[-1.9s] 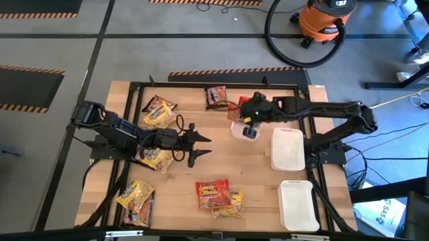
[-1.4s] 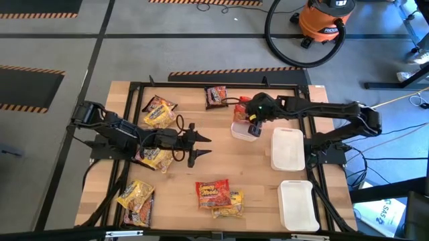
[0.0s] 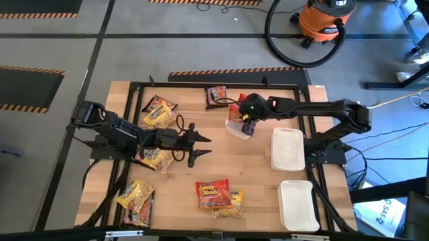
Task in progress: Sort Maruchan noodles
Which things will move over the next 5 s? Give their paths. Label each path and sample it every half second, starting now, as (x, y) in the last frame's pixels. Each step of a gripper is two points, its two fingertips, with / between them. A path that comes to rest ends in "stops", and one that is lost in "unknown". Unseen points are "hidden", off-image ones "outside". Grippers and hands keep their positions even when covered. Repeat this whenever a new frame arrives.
robot's right gripper: (240, 117)/(241, 115) (237, 115)/(239, 112) (240, 120)/(242, 117) (240, 121)/(246, 111) (240, 132)/(243, 119) (243, 150)/(244, 136) (248, 169)/(248, 155) (238, 183)/(237, 169) (232, 186)/(231, 173) (222, 183)/(223, 171) (221, 189)/(221, 179)

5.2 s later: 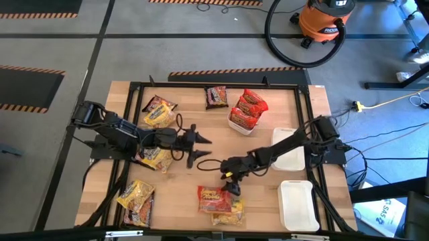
red noodle packet: (215, 199) (214, 199) (215, 191) (216, 178) (215, 168) (216, 167) (217, 166) (219, 166) (219, 164) (222, 155) (235, 130)
robot's left gripper: (212, 144)/(212, 153) (197, 180)/(194, 188) (206, 193)/(203, 202) (211, 171)/(210, 179) (205, 165)/(205, 175) (208, 168)/(209, 177) (208, 167)/(209, 176) (208, 166)/(209, 175) (208, 164)/(208, 173) (200, 161)/(200, 171) (199, 161)/(201, 170)
robot's right gripper: (221, 189)/(221, 180) (230, 193)/(229, 182) (230, 206)/(228, 194) (226, 179)/(228, 168) (223, 160)/(226, 149) (217, 154)/(220, 144) (218, 163)/(221, 153) (215, 165)/(219, 158) (215, 164)/(216, 161) (220, 153)/(221, 151) (237, 125)/(239, 122)

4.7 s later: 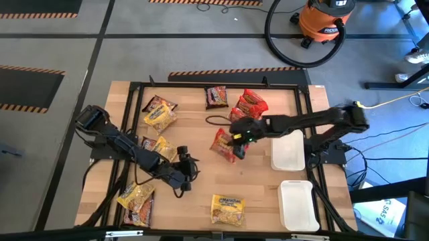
red noodle packet: (227, 145) (240, 120) (243, 118) (248, 118) (249, 117) (251, 118) (251, 118) (252, 118) (253, 118) (257, 117) (261, 116)
red noodle packet: (243, 118) (243, 118) (245, 114) (249, 112) (250, 111) (252, 111) (253, 111) (253, 111) (256, 110) (258, 109) (262, 108)
red noodle packet: (249, 108) (249, 108) (251, 107) (253, 105) (253, 104) (255, 104) (255, 104) (256, 104) (258, 103) (260, 102) (262, 100)
red noodle packet: (255, 100) (255, 100) (256, 99) (258, 98) (258, 98) (259, 98) (259, 97) (260, 97) (262, 97) (263, 96) (265, 94)
white plastic tray: (247, 116) (247, 116) (247, 116) (251, 115) (252, 114) (253, 114) (253, 114) (254, 114) (256, 113) (258, 112) (261, 110)
robot's right gripper: (227, 143)/(228, 141) (239, 119)/(241, 115) (242, 114)/(243, 111) (246, 116)/(247, 113) (248, 116)/(249, 112) (250, 117)/(251, 114) (250, 119)/(250, 116) (248, 123)/(248, 120) (251, 124)/(252, 119) (254, 128)/(256, 116) (258, 125)/(261, 114)

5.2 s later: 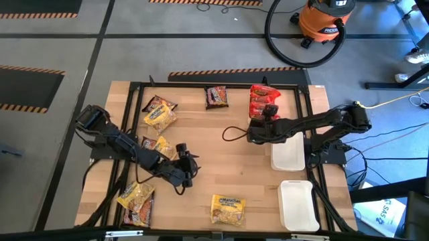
yellow noodle packet: (228, 210) (228, 210) (228, 210) (228, 207) (228, 178) (226, 158) (225, 158) (223, 158) stops
robot's left gripper: (199, 157)/(201, 166) (202, 161)/(203, 171) (203, 166)/(204, 175) (203, 163)/(204, 173) (204, 163)/(204, 172) (208, 163)/(209, 172) (216, 161)/(217, 170) (209, 157)/(210, 167) (212, 162)/(213, 171) stops
robot's right gripper: (260, 121)/(263, 111) (248, 157)/(252, 144) (237, 205)/(234, 192) (235, 203)/(232, 191) (235, 171)/(236, 159) (237, 151)/(240, 139) (225, 145)/(228, 134) (225, 147)/(229, 138) (226, 153)/(230, 146) (224, 158)/(227, 152) (227, 158)/(228, 153)

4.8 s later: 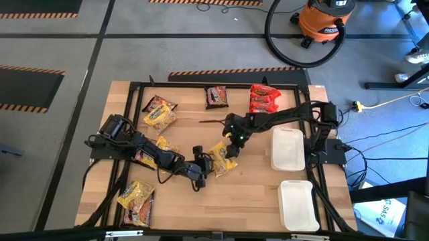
yellow noodle packet: (221, 159) (221, 159) (221, 159) (221, 160) (224, 159) (238, 155) (280, 139) (293, 137) (296, 136) (293, 135) (290, 135)
robot's right gripper: (225, 158)/(229, 152) (227, 155)/(230, 149) (228, 163)/(230, 158) (221, 163)/(224, 158) (219, 165)/(220, 162) (231, 159)/(232, 156) (275, 143)/(276, 138) (290, 139)/(291, 134) (295, 139)/(294, 134) (289, 141)/(288, 136) (288, 143)/(287, 138)

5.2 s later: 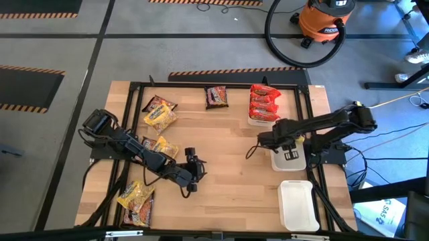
robot's left gripper: (207, 163)/(207, 172) (207, 164)/(207, 174) (207, 164)/(207, 174) (207, 164)/(207, 174) (205, 164)/(205, 174) (196, 162)/(196, 173) (165, 144)/(170, 153) (152, 141)/(158, 148) (158, 146)/(163, 153) (163, 150)/(164, 152) (167, 152)/(167, 152)
robot's right gripper: (287, 143)/(286, 138) (285, 140)/(283, 132) (287, 138)/(285, 129) (288, 137)/(289, 127) (259, 145)/(261, 135) (225, 173)/(225, 162) (211, 186)/(210, 175) (208, 187)/(207, 177) stops

